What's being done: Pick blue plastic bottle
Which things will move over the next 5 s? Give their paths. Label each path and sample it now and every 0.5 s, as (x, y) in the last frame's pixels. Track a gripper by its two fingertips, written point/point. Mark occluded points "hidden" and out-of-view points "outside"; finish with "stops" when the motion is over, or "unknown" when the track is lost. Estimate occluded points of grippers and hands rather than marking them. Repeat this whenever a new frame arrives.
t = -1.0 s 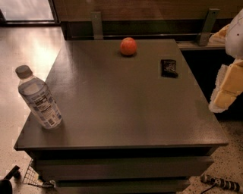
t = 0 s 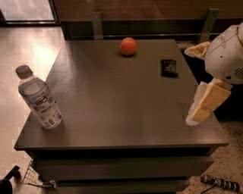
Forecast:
robot gripper: (189, 123)/(185, 52) (152, 133)/(151, 64) (114, 144)/(117, 76) (96, 145)/(106, 78) (92, 144)/(105, 77) (77, 135)/(96, 76) (60, 129)/(82, 78) (46, 125)/(65, 80) (31, 113)/(39, 86) (31, 111)/(39, 88) (29, 112)/(38, 89)

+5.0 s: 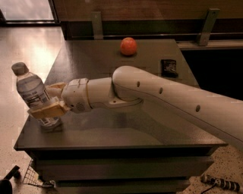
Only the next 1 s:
clear blue plastic bottle: (36, 96) (35, 91) (30, 74)
robot gripper: (29, 112)/(38, 89) (27, 107)/(36, 84) (22, 94)/(32, 70)

